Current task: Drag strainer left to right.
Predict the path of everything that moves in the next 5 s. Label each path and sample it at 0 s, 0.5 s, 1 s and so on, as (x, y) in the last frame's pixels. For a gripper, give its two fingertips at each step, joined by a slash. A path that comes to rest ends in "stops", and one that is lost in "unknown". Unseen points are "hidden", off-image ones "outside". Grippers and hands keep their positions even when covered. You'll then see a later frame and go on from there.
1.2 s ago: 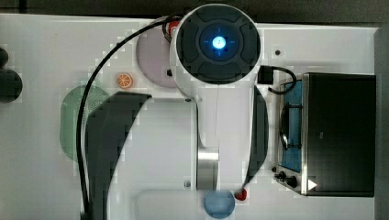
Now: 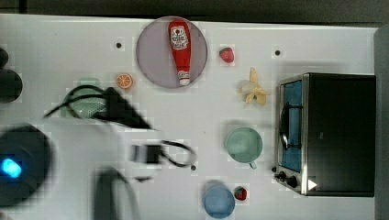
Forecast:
green oval strainer: (89, 123) (89, 123) (89, 123) (90, 124) (92, 126) (95, 126) (120, 126) (145, 124) (178, 126) (196, 126) (200, 124)
gripper: (149, 158)/(121, 128) (84, 162)/(67, 134) (77, 160)/(70, 132) (104, 153)/(103, 128) (114, 139)/(114, 113) (116, 139)/(116, 114) (141, 146)/(144, 122) (165, 141)/(166, 116) (197, 143)/(199, 119) (213, 141)/(214, 117) (219, 140)/(215, 116)

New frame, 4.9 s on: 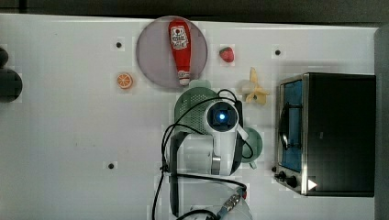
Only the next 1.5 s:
gripper: (217, 140)/(217, 115) (223, 138)/(210, 114) (221, 136)/(199, 105) (227, 164)/(198, 128)

